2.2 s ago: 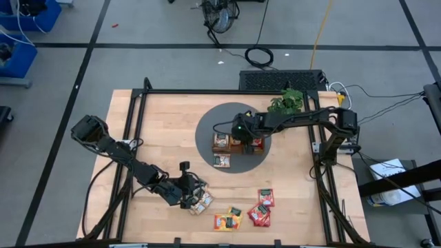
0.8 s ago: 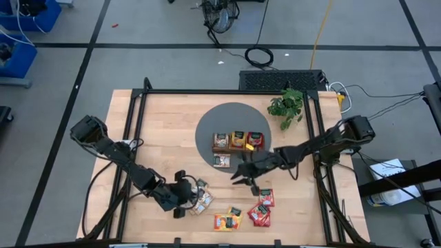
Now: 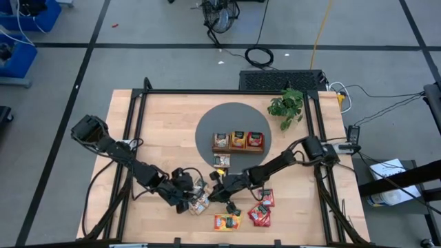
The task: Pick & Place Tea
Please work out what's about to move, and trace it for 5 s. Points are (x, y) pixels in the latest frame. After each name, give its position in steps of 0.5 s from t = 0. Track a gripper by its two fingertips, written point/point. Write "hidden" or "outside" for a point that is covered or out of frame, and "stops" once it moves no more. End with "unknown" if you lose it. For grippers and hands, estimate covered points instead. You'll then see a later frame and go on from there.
robot's left gripper: (194, 191)/(195, 195) (195, 186)/(197, 195) (197, 181)/(199, 190) (200, 184)/(201, 192) (204, 189)/(204, 190) (207, 191)/(207, 191) (207, 194)/(207, 194) (209, 195)/(209, 195) stops
robot's right gripper: (206, 199)/(206, 199) (209, 200)/(209, 200) (209, 198)/(209, 198) (210, 198)/(210, 198) (209, 197)/(209, 197) (216, 201)/(215, 198) (212, 193)/(212, 181) (213, 198)/(211, 188) (213, 194)/(212, 186) (212, 193)/(212, 193) (211, 192)/(211, 192)

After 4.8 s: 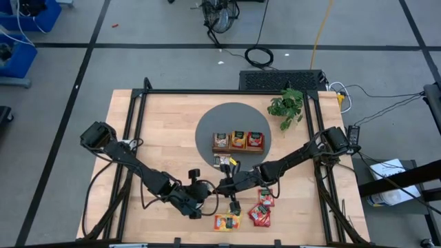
grey tea bag: hidden hidden (219, 184) (226, 166) (225, 150) (222, 143) (220, 141) stops
robot's left gripper: (212, 193)/(212, 193) (212, 192)/(212, 196) (198, 186)/(198, 196) (194, 193)/(194, 194) (194, 188)/(194, 189) stops
robot's right gripper: (211, 192)/(211, 192) (212, 192)/(212, 192) (218, 186)/(218, 186) (232, 162)/(232, 162) (230, 145)/(230, 145) (224, 138)/(224, 138) (223, 135)/(223, 135) (222, 133)/(222, 133) (222, 136)/(222, 136) (222, 136)/(222, 135) (221, 134)/(222, 130)

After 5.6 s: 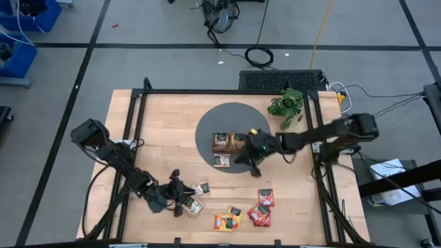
red tea bag: (259, 213) (259, 213) (259, 213) (258, 211) (253, 201) (248, 193) (249, 192) (249, 192) stops
robot's left gripper: (197, 192)/(197, 194) (212, 195)/(212, 197) (227, 198)/(227, 200) (236, 201)/(236, 203) (234, 202)/(234, 204) (234, 199)/(234, 201) (242, 203)/(242, 205) (243, 195)/(243, 197) stops
robot's right gripper: (234, 162)/(234, 162) (253, 190)/(253, 190) (265, 220)/(265, 220) (261, 223)/(261, 223) (255, 208)/(255, 208) (247, 198)/(247, 198) (251, 189)/(251, 189) (254, 189)/(255, 184) (256, 188)/(259, 183) (256, 189)/(256, 185) (253, 187)/(253, 187)

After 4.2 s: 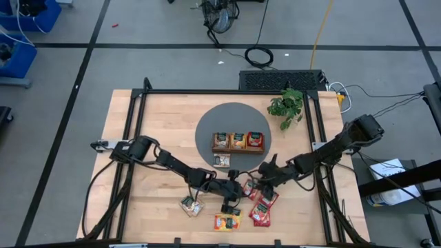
red tea bag: (250, 189) (251, 189) (249, 189) (251, 171) (253, 153) (254, 139) (254, 140) (255, 141) (254, 141) (255, 141) hidden
robot's left gripper: (244, 194)/(243, 196) (243, 193)/(243, 195) (240, 193)/(240, 195) (223, 204)/(222, 206) (218, 208)/(218, 210) (219, 207)/(218, 209) (219, 207)/(219, 209) (218, 203)/(218, 205) (213, 197)/(212, 200) (204, 194)/(204, 196) (206, 189)/(207, 191)
robot's right gripper: (255, 189)/(257, 184) (253, 188)/(254, 186) (253, 187)/(253, 187) (256, 177)/(256, 177) (258, 138)/(258, 138) (260, 135)/(260, 135) (258, 139)/(258, 139) (255, 137)/(255, 136) (250, 133)/(251, 129) (249, 137)/(250, 131) (242, 141)/(242, 140)

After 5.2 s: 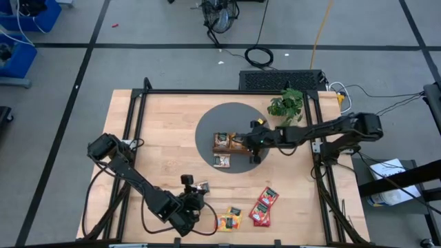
yellow tea bag: (224, 223) (224, 223) (224, 223) (224, 223) (225, 221) (230, 215) (234, 208) (236, 206) (236, 206) stops
yellow tea bag: (234, 218) (234, 218) (234, 218) (234, 218) (234, 217) (238, 215) (242, 212) stops
robot's left gripper: (206, 189)/(206, 191) (206, 189)/(206, 191) (210, 196)/(210, 198) (217, 212)/(217, 214) (219, 226)/(218, 228) (227, 213)/(226, 215) (228, 206)/(228, 208) (228, 208)/(228, 209) (229, 206)/(229, 208) (229, 206)/(229, 208) (232, 201)/(232, 203)
robot's right gripper: (240, 143)/(240, 143) (245, 134)/(245, 134) (242, 144)/(242, 144) (240, 192)/(240, 192) (238, 211)/(238, 211) (239, 205)/(239, 205) (240, 205)/(240, 204) (243, 206)/(242, 203) (249, 213)/(248, 212) (244, 211)/(244, 211) (241, 211)/(241, 211)

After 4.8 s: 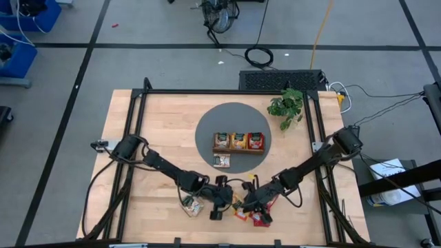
yellow tea bag: (236, 203) (235, 202) (234, 203) (235, 199) (236, 196) (236, 195) (236, 195) (234, 195) (231, 194) (233, 193) (237, 193)
robot's left gripper: (232, 202)/(231, 204) (233, 195)/(233, 196) (229, 195)/(230, 197) (227, 202)/(227, 204) (228, 197)/(229, 199) (231, 192)/(232, 194) (230, 197)/(231, 199) (230, 202)/(230, 204) (228, 201)/(228, 203) (228, 194)/(228, 196) (229, 193)/(229, 195)
robot's right gripper: (242, 214)/(242, 214) (237, 204)/(237, 204) (237, 195)/(237, 195) (234, 186)/(234, 186) (236, 198)/(236, 198) (239, 193)/(239, 193) (238, 186)/(238, 186) (235, 190)/(235, 189) (238, 187)/(238, 183) (242, 184)/(242, 179) (243, 186)/(244, 182)

